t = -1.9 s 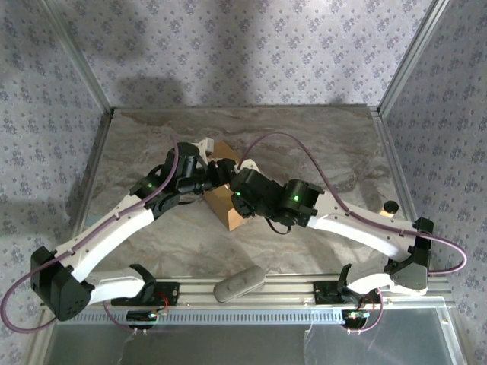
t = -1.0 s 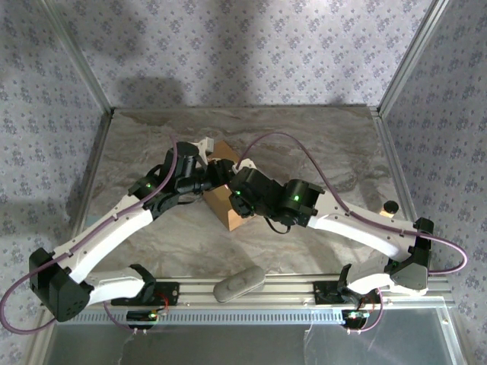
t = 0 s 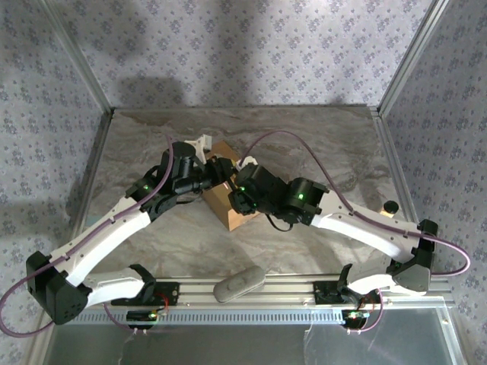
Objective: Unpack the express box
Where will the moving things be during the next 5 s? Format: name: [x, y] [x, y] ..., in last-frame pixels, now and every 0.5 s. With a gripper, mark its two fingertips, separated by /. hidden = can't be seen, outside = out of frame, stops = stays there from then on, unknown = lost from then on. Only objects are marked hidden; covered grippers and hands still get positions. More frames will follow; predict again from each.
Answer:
yellow and black utility knife: [231, 179] [228, 172] [227, 152] [227, 123] [226, 94] [235, 79] [243, 78] [245, 76] [247, 78] [248, 80] [247, 83]
robot's left gripper: [233, 168]/[235, 166] [226, 164]/[228, 162] [214, 115]/[216, 113] [213, 91]/[215, 88] [209, 75]/[210, 72] [213, 62]/[214, 59] [218, 63]/[219, 60] [222, 62]/[223, 59] [223, 65]/[224, 62] [223, 68]/[223, 64] [221, 91]/[226, 74]
robot's right gripper: [234, 197]/[246, 192] [236, 190]/[255, 185] [253, 139]/[264, 145] [254, 111]/[261, 120] [259, 88]/[262, 98] [251, 73]/[252, 85] [245, 68]/[245, 78] [243, 70]/[243, 77] [245, 69]/[245, 76] [246, 69]/[246, 73] [244, 76]/[245, 79]

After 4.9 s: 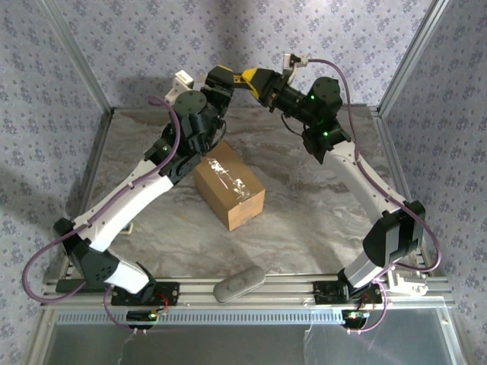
brown cardboard box: [228, 186] [228, 186] [228, 186] [228, 186] [228, 186] [231, 190] [231, 196] stops
yellow and black utility knife: [249, 82] [241, 87] [266, 100] [279, 125] [273, 156] [261, 174] [257, 184] [259, 186] [263, 184] [259, 191] [259, 193]
robot's left gripper: [221, 83]/[225, 70] [209, 111]/[217, 92] [175, 131]/[184, 114] [172, 140]/[182, 127] [188, 139]/[196, 130] [199, 155]/[207, 147] [200, 159]/[209, 152] [197, 161]/[206, 153] [182, 159]/[193, 150] [184, 192]/[195, 182] [184, 190]/[196, 179]
robot's right gripper: [244, 74]/[244, 77] [249, 80]/[250, 83] [268, 94]/[271, 97] [279, 121]/[283, 122] [270, 148]/[275, 147] [259, 164]/[264, 162] [255, 175]/[260, 173] [258, 178]/[264, 176] [263, 174]/[268, 172] [260, 183]/[265, 180] [260, 187]/[265, 184]

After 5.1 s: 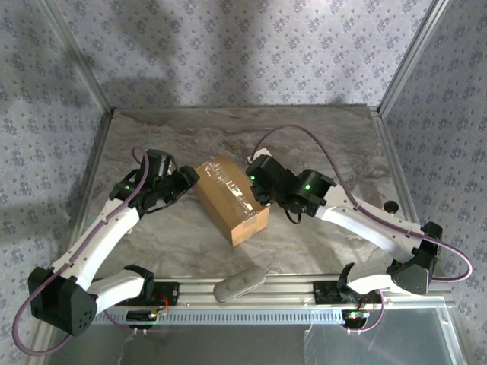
yellow and black utility knife: [259, 193] [256, 171] [240, 157] [224, 154] [218, 157] [216, 159] [215, 160] [214, 161] [213, 162] [212, 164] [212, 167]
robot's left gripper: [184, 189]/[196, 178] [188, 188]/[200, 176] [188, 187]/[200, 174] [189, 188]/[200, 175] [188, 189]/[199, 176] [187, 190]/[198, 177] [187, 190]/[198, 177] [186, 189]/[197, 176] [183, 187]/[194, 174] [180, 187]/[192, 174] [181, 180]/[193, 167]
robot's right gripper: [261, 185]/[266, 182] [258, 158]/[263, 155] [234, 151]/[238, 148] [220, 148]/[224, 144] [213, 150]/[217, 147] [211, 151]/[215, 148] [210, 152]/[214, 148] [210, 153]/[213, 149] [209, 154]/[213, 150] stops

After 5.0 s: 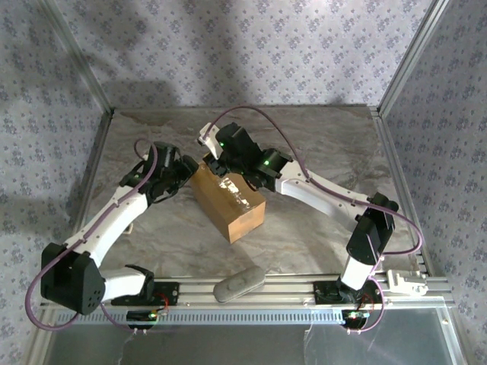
robot's left gripper: [181, 180]/[193, 167] [183, 179]/[195, 166] [184, 179]/[195, 166] [185, 179]/[194, 166] [186, 180]/[195, 167] [185, 181]/[195, 167] [184, 184]/[198, 169] [197, 184]/[206, 176] [199, 185]/[205, 179] stops
robot's right gripper: [207, 157]/[211, 153] [207, 159]/[211, 155] [207, 161]/[211, 157] [208, 161]/[212, 157] [210, 163]/[214, 159] [212, 164]/[216, 160] [214, 161]/[218, 158] stops

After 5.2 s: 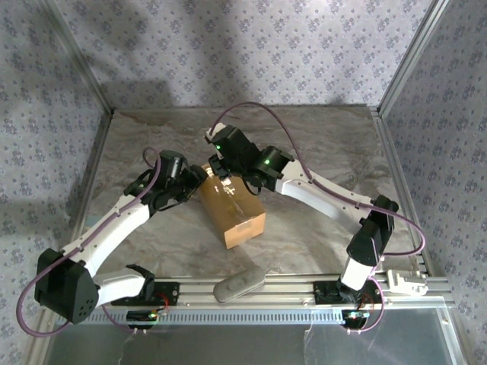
yellow and black utility knife: [217, 168] [221, 167] [219, 162] [213, 163] [210, 167] [211, 168] [212, 171] [214, 174] [217, 176] [220, 179] [221, 182]
robot's left gripper: [195, 187]/[204, 176] [184, 169]/[194, 159] [191, 162]/[202, 156] [186, 173]/[196, 167] [187, 168]/[196, 165] [189, 171]/[197, 168] [193, 170]/[200, 167] stops
robot's right gripper: [215, 161]/[220, 158] [218, 161]/[223, 158] [217, 158]/[222, 155] [211, 159]/[215, 156] [208, 162]/[212, 159] [209, 162]/[213, 158] [209, 163]/[213, 160] [211, 165]/[215, 162] [215, 167]/[219, 164] [216, 171]/[220, 167] [217, 173]/[221, 169]

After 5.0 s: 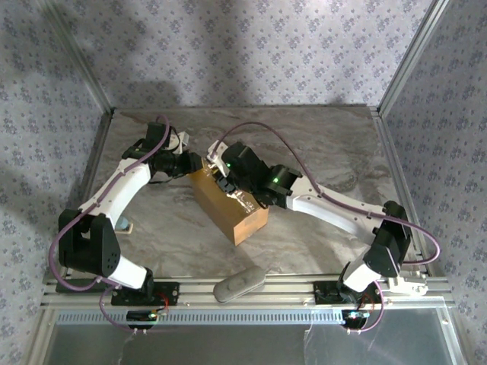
yellow and black utility knife: [221, 182] [225, 186] [229, 190] [233, 193] [236, 198] [240, 202] [243, 206] [247, 209] [250, 212] [253, 214] [255, 215]
robot's right gripper: [217, 173]/[221, 169] [221, 178]/[225, 174] [225, 182]/[229, 178] [229, 186]/[233, 182] [231, 188]/[235, 185] [237, 194]/[241, 190] [241, 199]/[246, 196] [244, 203]/[249, 199] [247, 206]/[252, 203] [250, 210]/[255, 206] [255, 216]/[260, 213]

